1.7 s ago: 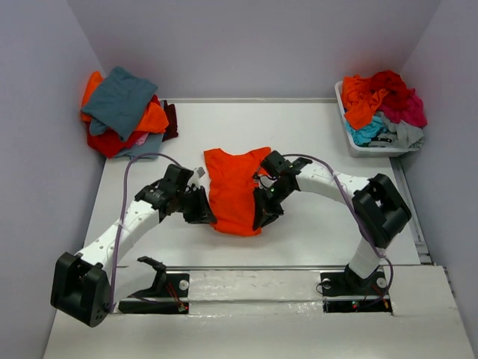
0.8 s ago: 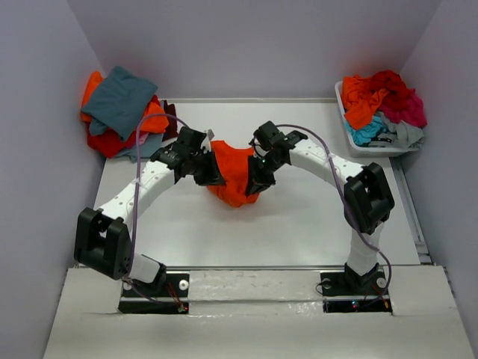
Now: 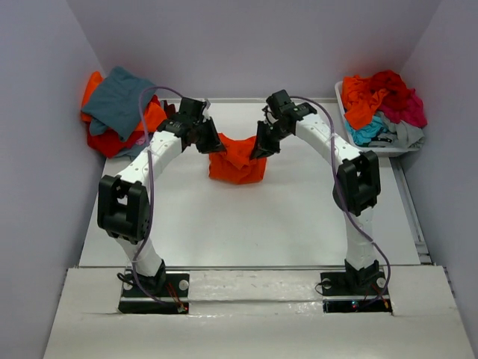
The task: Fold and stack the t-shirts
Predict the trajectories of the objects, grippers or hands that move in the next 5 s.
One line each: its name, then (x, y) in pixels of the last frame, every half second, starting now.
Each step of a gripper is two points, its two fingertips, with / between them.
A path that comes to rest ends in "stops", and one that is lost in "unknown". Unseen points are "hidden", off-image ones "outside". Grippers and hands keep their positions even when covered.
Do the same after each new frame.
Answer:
orange t-shirt: (237, 159) (237, 156) (237, 154) (238, 152) (237, 151) (238, 151) (238, 155) (239, 161) (239, 167) (237, 180) (236, 181)
robot's left gripper: (223, 149)/(224, 149) (220, 139)/(220, 139) (218, 140)/(219, 139) (209, 143)/(226, 134) (209, 142)/(228, 133) (213, 144)/(233, 135) (218, 162)/(238, 153) (218, 167)/(237, 159) (218, 182)/(239, 175) (214, 203)/(236, 197) (218, 180)/(241, 174)
robot's right gripper: (251, 158)/(252, 159) (256, 142)/(256, 143) (253, 139)/(256, 141) (251, 136)/(260, 141) (255, 147)/(264, 152) (252, 148)/(255, 150) (249, 164)/(251, 165) (250, 171)/(252, 172) (253, 179)/(254, 180) (252, 190)/(253, 191) (241, 174)/(243, 175)

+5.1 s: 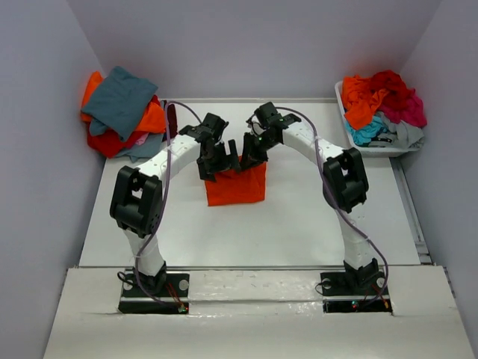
robot's left gripper: (216, 180)/(239, 173) (211, 173)/(232, 165) (210, 175)/(230, 166) (212, 164)/(232, 154) (213, 159)/(232, 149) (214, 157)/(233, 148) (212, 161)/(231, 151) (209, 157)/(228, 147) (204, 144)/(222, 132) (201, 133)/(218, 119) (198, 132)/(215, 117)
robot's right gripper: (238, 170)/(240, 170) (233, 165)/(235, 166) (235, 162)/(237, 163) (241, 166)/(243, 167) (241, 175)/(243, 176) (238, 171)/(240, 172) (249, 160)/(251, 161) (258, 150)/(260, 151) (256, 151)/(259, 152) (232, 165)/(235, 167) (231, 170)/(234, 171)

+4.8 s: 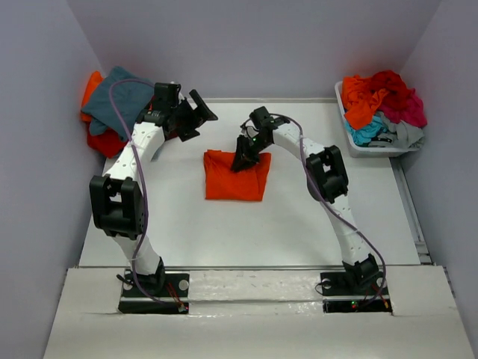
robot's left gripper: (200, 132)/(217, 118) (198, 134)/(215, 119) (212, 166)/(229, 154) (217, 174)/(236, 164) (212, 177)/(232, 168) (213, 166)/(235, 159) (219, 178)/(240, 174) (217, 182)/(239, 178) (216, 183)/(238, 179) stops
robot's right gripper: (231, 170)/(234, 171) (238, 163)/(241, 165) (240, 159)/(243, 160) (240, 159)/(243, 160) (241, 160)/(244, 161) (241, 160)/(244, 161) (241, 159)/(244, 161) (248, 153)/(251, 155) (254, 152)/(256, 153) (251, 151)/(254, 153) (248, 150)/(251, 152)

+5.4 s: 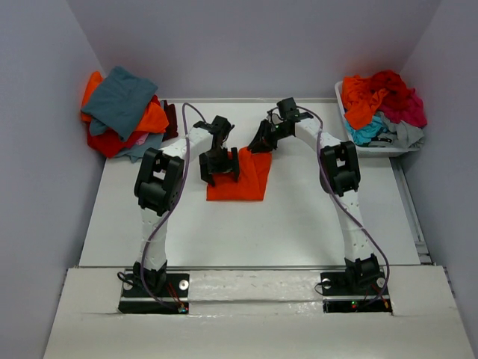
robot's left gripper: (215, 185)/(236, 181) (214, 186)/(236, 182) (214, 186)/(236, 183) (214, 187)/(236, 183) (214, 187)/(236, 183) (213, 186)/(235, 183) (209, 169)/(232, 166) (211, 164)/(233, 160) (208, 166)/(229, 161) (206, 171)/(228, 166) (200, 170)/(221, 164)
robot's right gripper: (247, 150)/(250, 152) (242, 158)/(242, 158) (244, 154)/(244, 154) (253, 153)/(253, 153) (255, 151)/(257, 152) (257, 143)/(266, 148) (251, 160)/(260, 165) (245, 165)/(252, 168) (247, 174)/(249, 175) (249, 182)/(251, 183) (250, 183)/(252, 184)

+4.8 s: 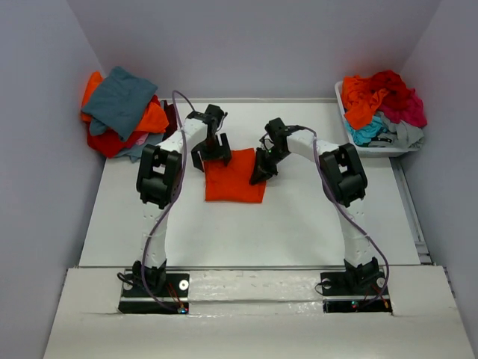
robot's left gripper: (204, 170)/(225, 165) (198, 169)/(219, 164) (198, 167)/(219, 162) (198, 170)/(219, 162) (195, 184)/(214, 174) (206, 185)/(220, 171) (192, 184)/(206, 169) (199, 178)/(211, 162) (198, 178)/(210, 163) (201, 181)/(213, 165) (217, 186)/(229, 171)
robot's right gripper: (250, 183)/(251, 184) (250, 184)/(252, 185) (249, 175)/(252, 176) (242, 166)/(245, 168) (241, 173)/(244, 174) stops

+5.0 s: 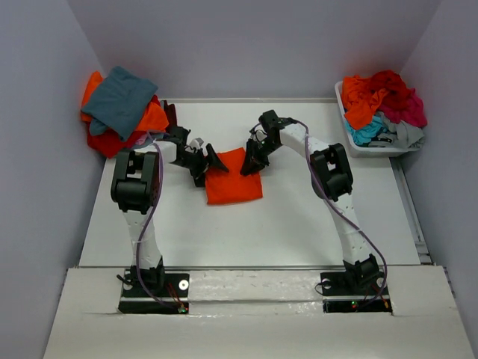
orange t-shirt: (232, 177) (235, 179) (234, 169) (217, 139) (191, 107) (172, 72) (135, 44) (127, 53) (120, 63) (117, 70) (114, 77)
robot's left gripper: (217, 186)/(229, 172) (222, 186)/(223, 185) (218, 173)/(219, 173) (207, 142)/(209, 142) (185, 108)/(188, 107) (160, 75)/(163, 75) (125, 50)/(128, 49) (50, 8)/(53, 6) (117, 58)/(118, 57) (161, 96)/(162, 94) (118, 84)/(119, 83)
robot's right gripper: (241, 174)/(244, 175) (241, 174)/(244, 175) (254, 149)/(265, 152) (267, 161)/(279, 165) (269, 169)/(281, 172) (274, 176)/(286, 179) (278, 186)/(290, 189) (280, 194)/(292, 196) stops

